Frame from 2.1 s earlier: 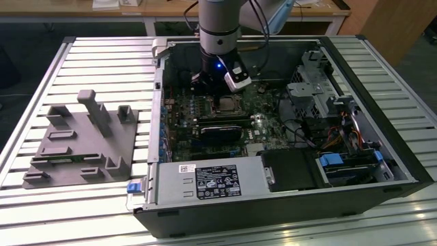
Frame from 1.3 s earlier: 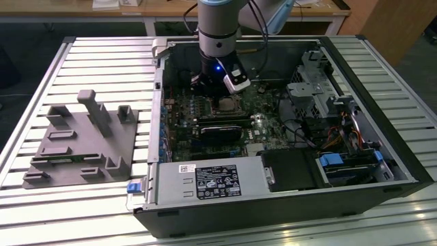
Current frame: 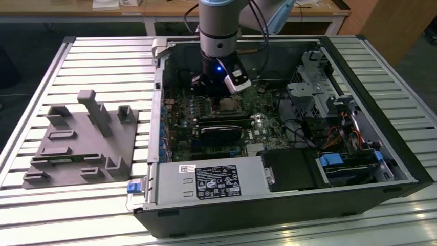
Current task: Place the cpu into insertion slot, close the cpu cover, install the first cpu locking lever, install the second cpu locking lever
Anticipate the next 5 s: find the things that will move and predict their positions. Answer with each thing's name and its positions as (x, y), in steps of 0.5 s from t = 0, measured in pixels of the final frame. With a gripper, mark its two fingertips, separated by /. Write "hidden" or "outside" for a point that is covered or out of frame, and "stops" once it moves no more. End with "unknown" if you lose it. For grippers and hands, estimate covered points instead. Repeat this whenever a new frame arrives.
gripper: (217, 110)/(217, 110) (218, 110)/(217, 110) (218, 109)/(218, 109) (218, 107)/(218, 107) (218, 105)/(218, 105) (218, 104)/(218, 104) (218, 104)/(218, 104) (220, 104)/(220, 104) (223, 104)/(222, 104) (225, 104)/(225, 104) (228, 103)/(228, 103)

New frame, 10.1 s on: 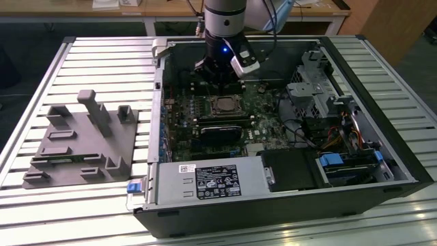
gripper: (222, 99)/(221, 99) (219, 99)/(219, 99) (216, 99)/(216, 99) (211, 99)/(210, 99) (206, 100)/(206, 100) (204, 98)/(203, 98) (202, 93)/(202, 93) (200, 89)/(200, 89) (200, 87)/(200, 87) (201, 87)/(201, 87) (204, 87)/(204, 87)

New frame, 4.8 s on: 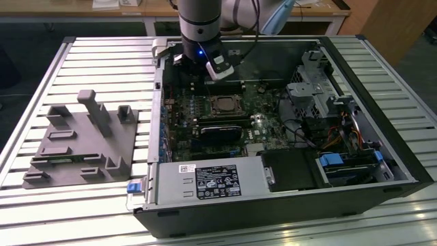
metal cpu locking lever: (207, 88) (209, 87) (213, 87) (220, 90) stops
gripper: (202, 87)/(202, 87) (206, 87)/(206, 87) (210, 87)/(210, 87) (215, 86)/(215, 86) (220, 86)/(220, 86) (223, 86)/(223, 86) stops

